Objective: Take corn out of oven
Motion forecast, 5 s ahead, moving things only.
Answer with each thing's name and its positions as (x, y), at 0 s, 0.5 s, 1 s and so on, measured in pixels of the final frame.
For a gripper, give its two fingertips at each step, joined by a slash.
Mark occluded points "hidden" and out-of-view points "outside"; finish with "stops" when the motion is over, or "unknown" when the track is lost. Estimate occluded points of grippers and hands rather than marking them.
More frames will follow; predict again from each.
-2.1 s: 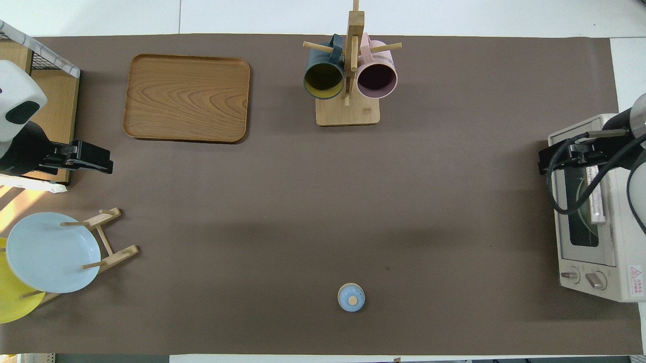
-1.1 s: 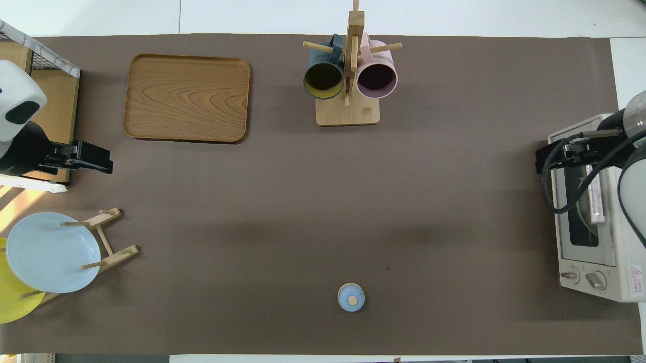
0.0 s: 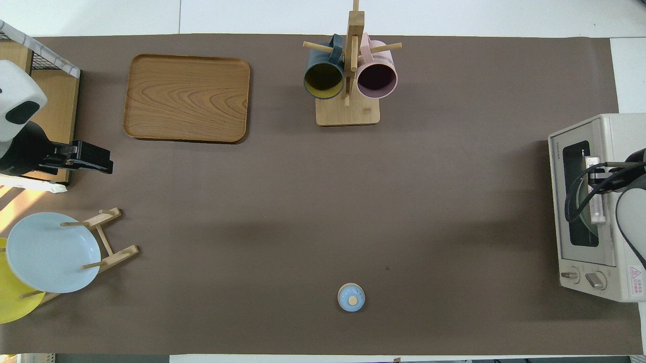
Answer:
toaster oven door: (582, 192) (582, 192) (582, 192) (572, 192) (553, 194) (533, 196) (525, 197) stops
pale green plate: hidden hidden hidden hidden hidden hidden hidden (593, 200) hidden (574, 198) (573, 198)
robot's right gripper: (600, 187)/(600, 187) (603, 191)/(603, 191) (601, 192)/(601, 192) (592, 192)/(592, 192) (545, 191)/(545, 191) (499, 188)/(498, 188) (484, 190)/(483, 190) (474, 187)/(474, 187) (536, 192)/(514, 188) (540, 198)/(522, 197) (537, 202)/(535, 202)

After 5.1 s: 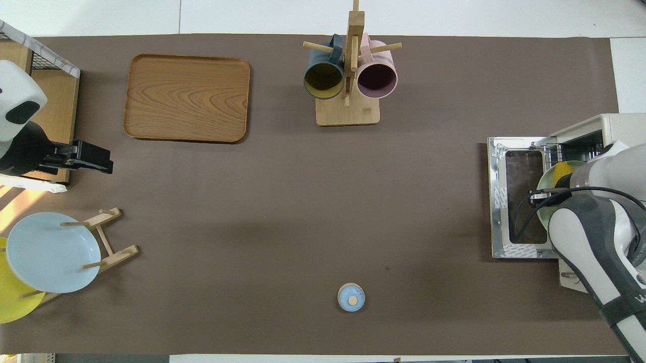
pale green plate: (572, 198) hidden hidden (353, 204) stops
yellow corn cob: (566, 197) hidden hidden (359, 204) hidden (351, 206) stops
robot's left gripper: (106, 166)/(54, 168) (106, 166)/(54, 168) (106, 166)/(54, 168) (106, 166)/(54, 168) (105, 166)/(54, 168) (108, 164)/(57, 165) (185, 175)/(136, 174) (303, 195)/(260, 198) (362, 203)/(325, 204) (367, 201)/(332, 200) (364, 204)/(334, 203)
robot's right gripper: (536, 203)/(534, 203) (485, 199)/(484, 199) (412, 192)/(410, 192) (320, 200)/(319, 200) (320, 194)/(308, 192) (372, 167)/(357, 164) (452, 173)/(451, 173) (475, 187)/(474, 187) (474, 192)/(473, 192) (485, 194)/(484, 194) (505, 192)/(505, 192)

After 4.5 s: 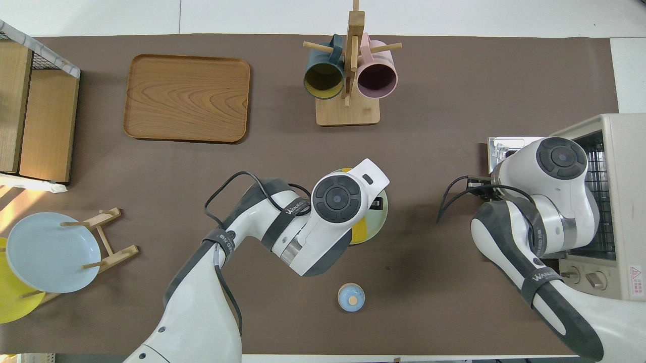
toaster oven door: (524, 198) (536, 195) (564, 192) (582, 192) stops
yellow corn cob: (351, 206) (351, 206) (339, 196) (281, 172) (208, 138) (186, 107) (187, 92) stops
robot's left gripper: (367, 201)/(332, 200) (364, 204)/(335, 203) (358, 201)/(337, 200) (297, 172)/(274, 172) (205, 134)/(183, 135) (200, 101)/(179, 104) (194, 89)/(174, 93) (198, 90)/(174, 93) (199, 90)/(165, 94) (169, 90)/(128, 95) (122, 117)/(70, 122)
robot's right gripper: (485, 194)/(485, 194) (507, 192)/(506, 192) (597, 187)/(596, 187) (606, 186)/(595, 187) (618, 181)/(575, 182) (599, 176)/(547, 179) (578, 171)/(526, 178) (571, 167)/(519, 175) (574, 164)/(521, 172) (576, 159)/(523, 167) (583, 157)/(529, 165)

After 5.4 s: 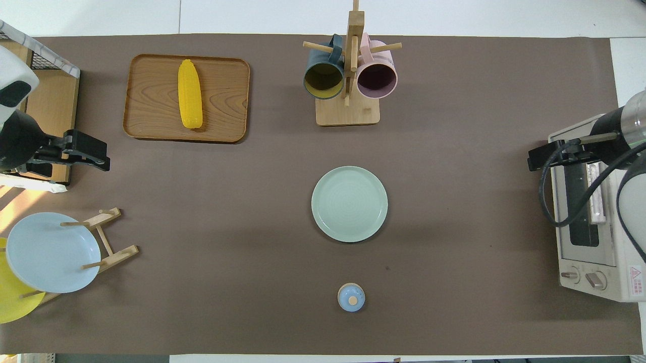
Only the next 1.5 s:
robot's right gripper: (586, 157)/(533, 164) (597, 158)/(543, 163) (607, 163)/(552, 167) (605, 163)/(551, 167)

